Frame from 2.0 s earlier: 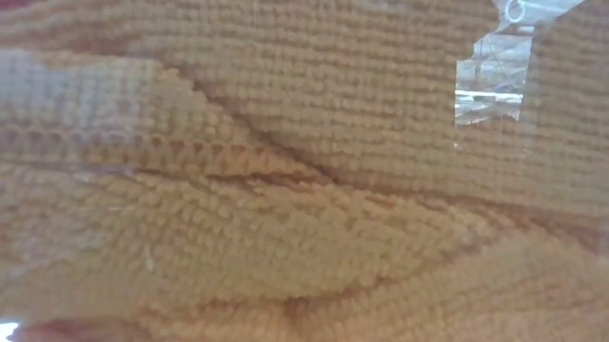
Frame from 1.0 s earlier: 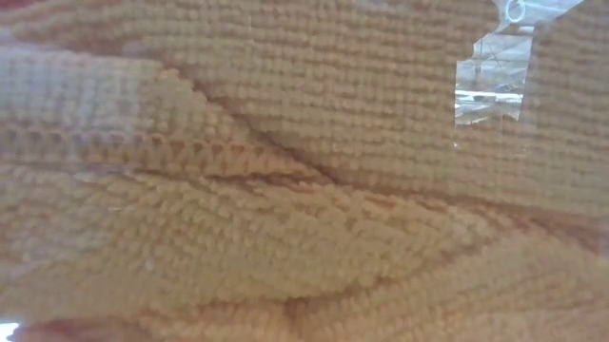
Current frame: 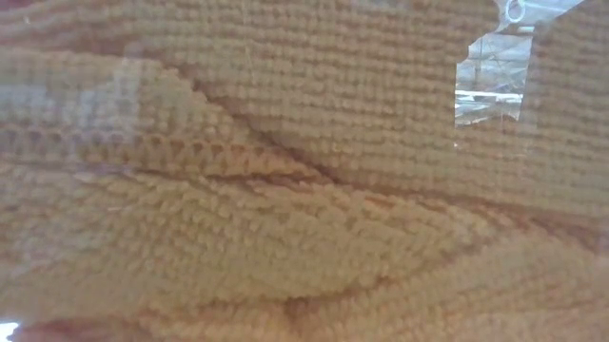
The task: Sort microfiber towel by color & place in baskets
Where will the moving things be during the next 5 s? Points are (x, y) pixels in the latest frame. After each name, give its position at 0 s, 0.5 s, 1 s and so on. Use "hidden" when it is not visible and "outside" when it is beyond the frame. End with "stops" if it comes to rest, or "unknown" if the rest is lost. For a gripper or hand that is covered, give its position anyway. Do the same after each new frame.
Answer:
orange microfiber towel: (304, 171) (304, 171) (304, 171) (304, 171) (304, 171) (304, 172) (293, 190) (285, 198) (297, 185) stops

